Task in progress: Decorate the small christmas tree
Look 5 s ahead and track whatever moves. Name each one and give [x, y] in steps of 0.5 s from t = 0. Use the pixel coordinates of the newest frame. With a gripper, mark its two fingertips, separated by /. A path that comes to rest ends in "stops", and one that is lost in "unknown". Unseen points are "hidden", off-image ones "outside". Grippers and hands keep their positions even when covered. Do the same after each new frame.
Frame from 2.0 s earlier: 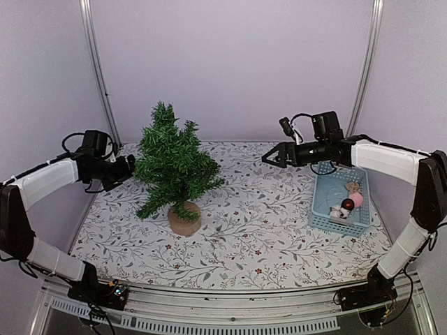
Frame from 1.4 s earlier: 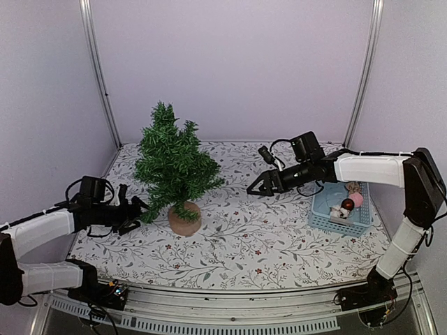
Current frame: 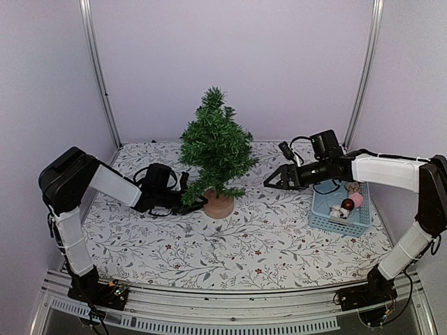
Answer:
small green christmas tree: [217, 153] [232, 149] stops
wire string lights: [338, 198] [338, 198] [338, 198] [338, 198] [341, 181] [345, 145] [350, 110] [343, 56] [337, 64] [320, 78] [312, 78]
dark red bauble: [348, 204] [348, 204] [348, 204] [347, 204] [346, 204] [344, 205] [342, 206] [349, 215] [347, 217] [345, 219] [348, 222]
white cotton boll ornament: [339, 212] [339, 212] [339, 212] [339, 212] [337, 210] [331, 204] [326, 198] stops
robot's left gripper: [203, 206]/[207, 202] [213, 199]/[220, 192] [196, 184]/[209, 174] [181, 177]/[195, 167] [164, 159]/[179, 150] [161, 143]/[175, 138] [162, 126]/[176, 125] [176, 106]/[192, 110] [264, 114]/[283, 141] [303, 134]/[320, 160] [314, 141]/[328, 160]
robot's right gripper: [265, 184]/[278, 185] [318, 165]/[332, 172] [340, 183]/[354, 195] [338, 189]/[344, 196] [342, 174]/[342, 175] [346, 127]/[346, 127] [355, 86]/[355, 86] [363, 40]/[363, 40] [354, 36]/[354, 36] [330, 49]/[330, 49] [322, 47]/[322, 47]

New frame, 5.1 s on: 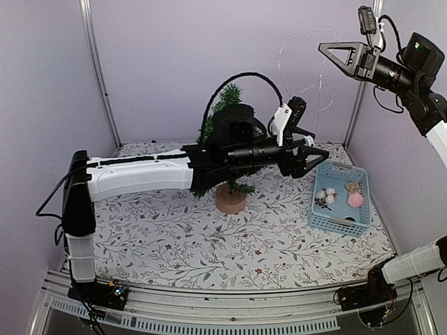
wire string lights: [309, 78] [308, 77] [298, 81] [296, 92] [295, 103] [295, 107] [297, 115] [295, 117] [292, 116] [287, 107] [286, 91]
robot's left gripper: [313, 137]/[327, 154] [313, 137]/[317, 141] [310, 141]/[313, 144] [299, 148]/[305, 158] [264, 153]/[276, 175] [242, 143]/[256, 163] [247, 144]/[261, 166] [256, 145]/[265, 159] [259, 154]/[259, 154] [224, 136]/[224, 136] [187, 125]/[187, 125]
robot's right gripper: [320, 47]/[320, 47] [316, 45]/[316, 45] [315, 47]/[315, 47] [314, 58]/[314, 58] [318, 71]/[318, 71] [320, 76]/[320, 76] [319, 83]/[319, 83] [318, 87]/[318, 87] [320, 87]/[320, 87] [329, 84]/[329, 84] [341, 90]/[341, 90]

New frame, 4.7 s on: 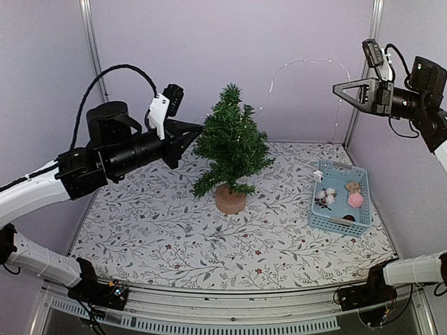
wire string lights: [283, 102] [288, 84] [290, 69] [287, 51] [280, 33] [268, 43] [267, 74] [264, 90] [263, 105] [272, 117] [270, 119]
robot's left gripper: [201, 129]/[201, 129] [187, 111]/[187, 111] [202, 64]/[202, 64] [198, 51]/[198, 51] [182, 33]/[182, 33] [189, 35]/[189, 35] [193, 67]/[193, 67] [175, 103]/[175, 103] [180, 111]/[180, 111] [214, 156]/[214, 156] [227, 169]/[227, 169]
robot's right gripper: [334, 89]/[334, 89] [346, 83]/[346, 83] [354, 46]/[354, 46] [346, 35]/[346, 35] [328, 44]/[327, 44] [321, 46]/[321, 46] [317, 75]/[317, 75] [313, 106]/[313, 106] [315, 98]/[315, 98] [310, 105]/[310, 105] [307, 106]/[307, 106]

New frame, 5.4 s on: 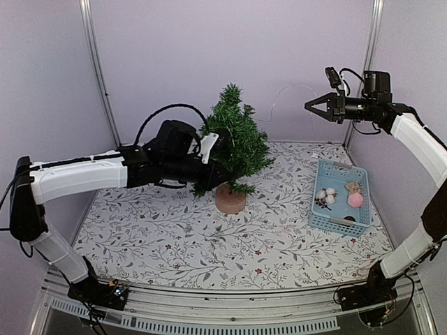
robot's left gripper: [232, 177]/[232, 177] [213, 155]/[225, 162] [209, 144]/[220, 152] [227, 146]/[239, 160] [263, 174]/[275, 197] [279, 182]/[292, 200] [294, 186]/[294, 186] [297, 179]/[302, 185] [301, 185]/[306, 192] [297, 182]/[304, 191] [295, 187]/[303, 198]
robot's right gripper: [306, 107]/[306, 107] [307, 107]/[307, 107] [308, 105]/[308, 105] [310, 94]/[310, 94] [296, 117]/[296, 117] [301, 119]/[301, 120] [299, 118]/[299, 118] [299, 119]/[299, 119] [299, 118]/[299, 119] [300, 116]/[300, 116] [302, 113]/[301, 114]

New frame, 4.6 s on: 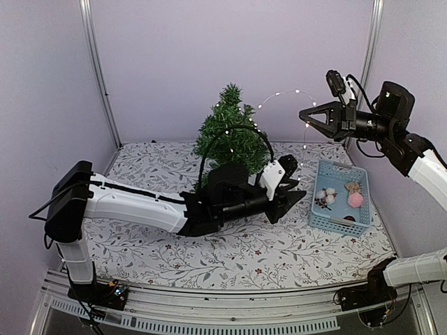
wire string lights: [266, 123] [266, 123] [266, 123] [265, 123] [263, 122] [254, 130] [259, 147] [261, 153] [261, 155] [263, 157] [263, 150]
robot's left gripper: [297, 183]/[304, 192] [296, 186]/[303, 196] [296, 186]/[299, 191] [294, 180]/[302, 192] [294, 175]/[295, 176] [280, 187]/[280, 187] [253, 218]/[253, 218] [243, 254]/[243, 254] [243, 253]/[243, 253] [241, 249]/[241, 249] [240, 242]/[240, 242]
robot's right gripper: [300, 115]/[300, 115] [302, 113]/[302, 113] [300, 113]/[300, 113] [298, 114]/[298, 114] [298, 114]/[298, 114] [294, 129]/[293, 132] [292, 142]/[291, 149] [288, 110]/[287, 116] [265, 125]/[266, 127] [266, 140]/[266, 140] [292, 132]/[293, 132]

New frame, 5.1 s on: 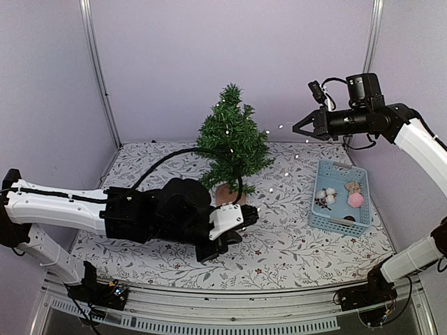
wire string lights: [263, 149] [261, 155] [244, 152] [229, 150] [223, 148] [221, 144] [222, 140] stops
robot's left gripper: [240, 241]/[240, 241] [241, 234]/[241, 234] [210, 211]/[210, 211] [178, 190]/[178, 190] [160, 188]/[160, 188] [164, 173]/[164, 173] [181, 138]/[181, 138] [183, 143]/[183, 143] [183, 141]/[183, 141] stops
robot's right gripper: [294, 129]/[294, 129] [299, 136]/[299, 136] [278, 162]/[278, 162] [263, 159]/[266, 161] [260, 156]/[266, 160] [268, 147]/[275, 153] [283, 129]/[289, 138] [271, 168]/[277, 181] [257, 186]/[262, 196] [252, 192]/[252, 192] [260, 190]/[260, 190]

